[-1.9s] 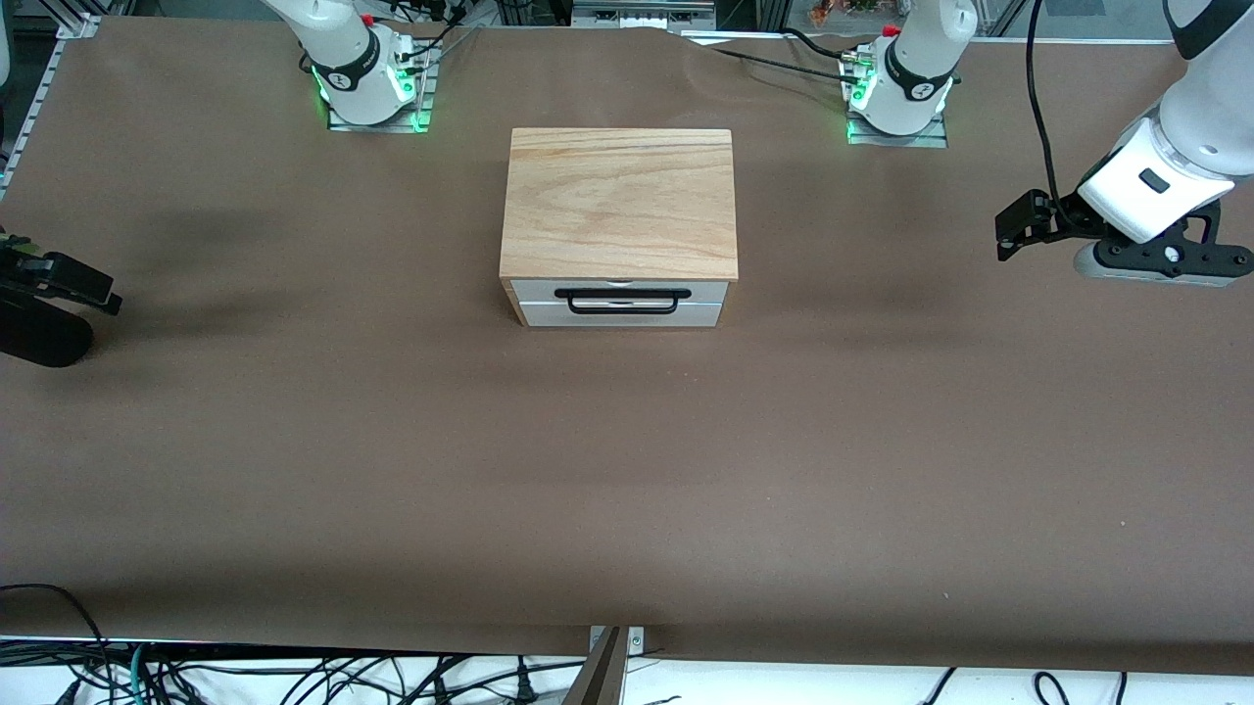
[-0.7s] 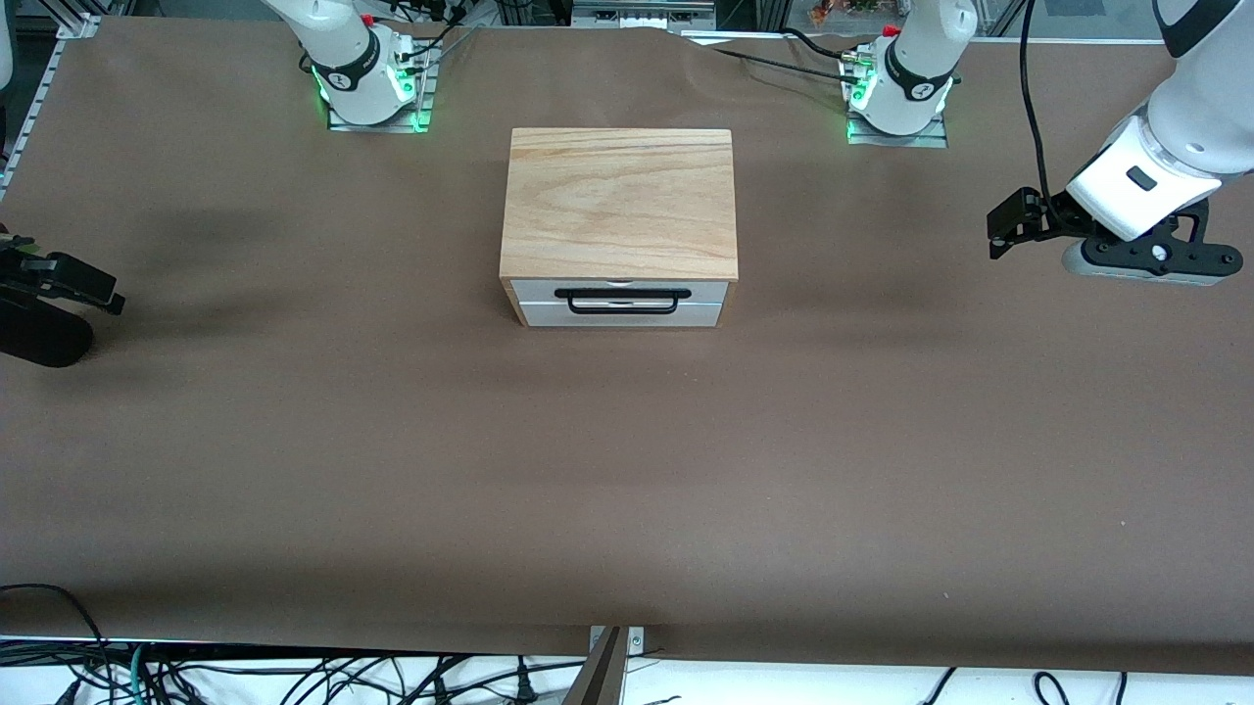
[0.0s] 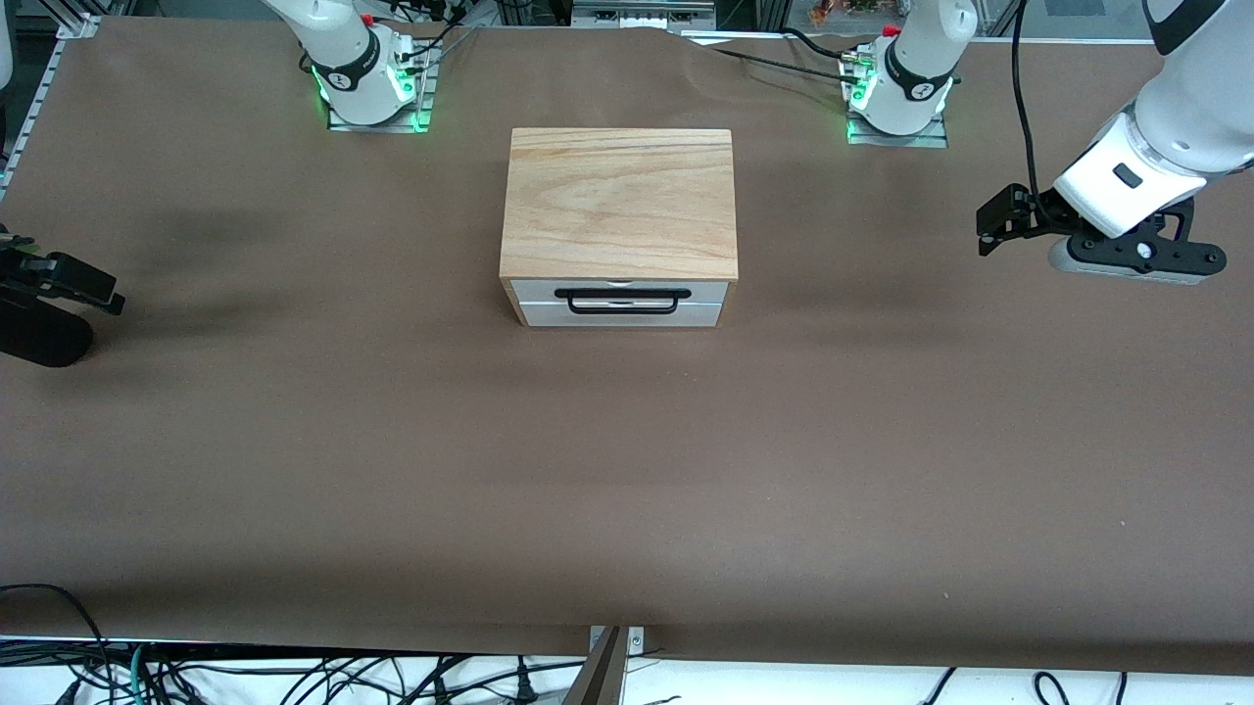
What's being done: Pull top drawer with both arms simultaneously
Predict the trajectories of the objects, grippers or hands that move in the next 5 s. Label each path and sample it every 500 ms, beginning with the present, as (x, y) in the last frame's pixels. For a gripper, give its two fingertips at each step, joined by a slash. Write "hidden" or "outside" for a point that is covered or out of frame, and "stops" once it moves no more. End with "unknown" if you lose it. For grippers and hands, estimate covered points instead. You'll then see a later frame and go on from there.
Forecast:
robot's left gripper: (982, 248)/(1061, 256) (962, 234)/(1035, 244) (961, 234)/(1034, 244) (875, 244)/(932, 260) (796, 295)/(831, 314) (708, 309)/(732, 331) (684, 315)/(691, 342) (669, 302)/(673, 315) (663, 298)/(665, 304) stops
robot's right gripper: (37, 301)/(116, 307) (36, 301)/(116, 307) (36, 301)/(116, 307) (41, 303)/(120, 309) (136, 337)/(208, 337) (283, 378)/(332, 378) (383, 395)/(406, 400) (509, 397)/(514, 395) (544, 363)/(547, 352) (560, 339)/(557, 321) (570, 336)/(564, 313)

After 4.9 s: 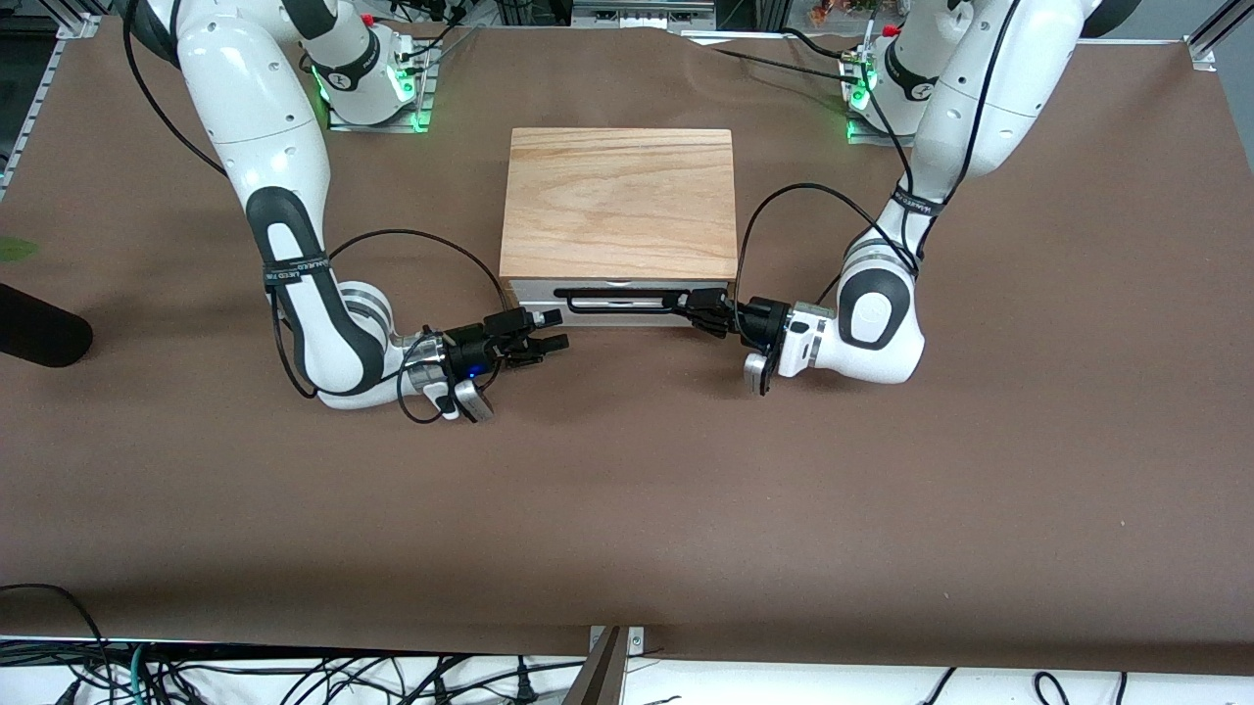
white-fronted wooden top drawer with black handle: (619, 227) (619, 227) (619, 227) (619, 227) (619, 227) (619, 227) (619, 236) (618, 248) (617, 261) (616, 283) (615, 300)
robot's left gripper: (663, 299)/(665, 304) (663, 299)/(665, 304) (663, 299)/(665, 304) (663, 299)/(665, 304) (663, 299)/(665, 304) (663, 299)/(664, 304) (663, 299)/(664, 304) (662, 314)/(664, 318) (662, 338)/(663, 342) (661, 365)/(662, 368) (659, 382)/(661, 385)
robot's right gripper: (569, 337)/(563, 315) (583, 328)/(576, 307) (587, 322)/(582, 305) (582, 319)/(576, 303) (580, 314)/(575, 297) (580, 306)/(578, 298) (580, 305)/(579, 300) (578, 320)/(578, 315) (577, 344)/(576, 340) (575, 371)/(574, 367) (572, 387)/(571, 383)

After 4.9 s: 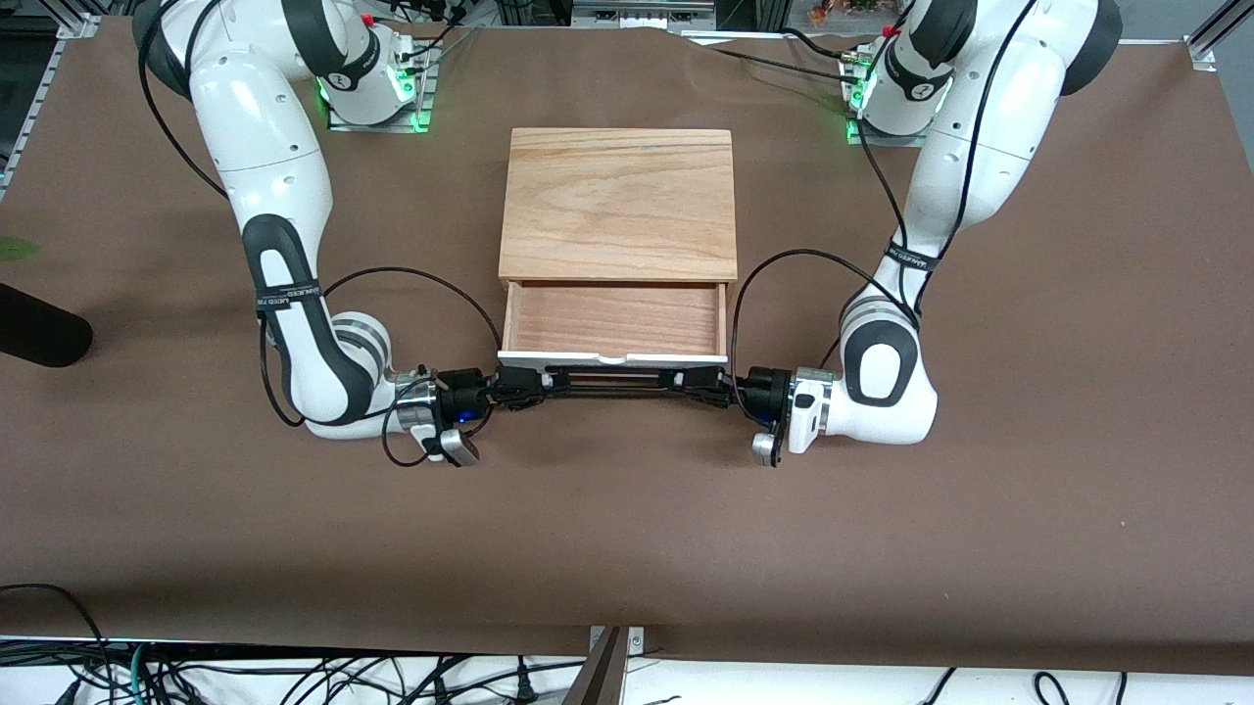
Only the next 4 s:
robot's left gripper: (659, 379)/(661, 382) (659, 386)/(661, 389) (656, 381)/(659, 385) (655, 370)/(664, 384) (672, 375)/(685, 393) (708, 391)/(731, 418) (795, 402)/(836, 436) (896, 364)/(959, 399) (1007, 291)/(1084, 314)
robot's right gripper: (572, 383)/(571, 380) (572, 391)/(571, 388) (543, 428)/(541, 415) (513, 448)/(516, 430) (441, 474)/(459, 451) (410, 487)/(441, 473) (400, 486)/(443, 488) (281, 468)/(342, 471) (63, 390)/(130, 404)

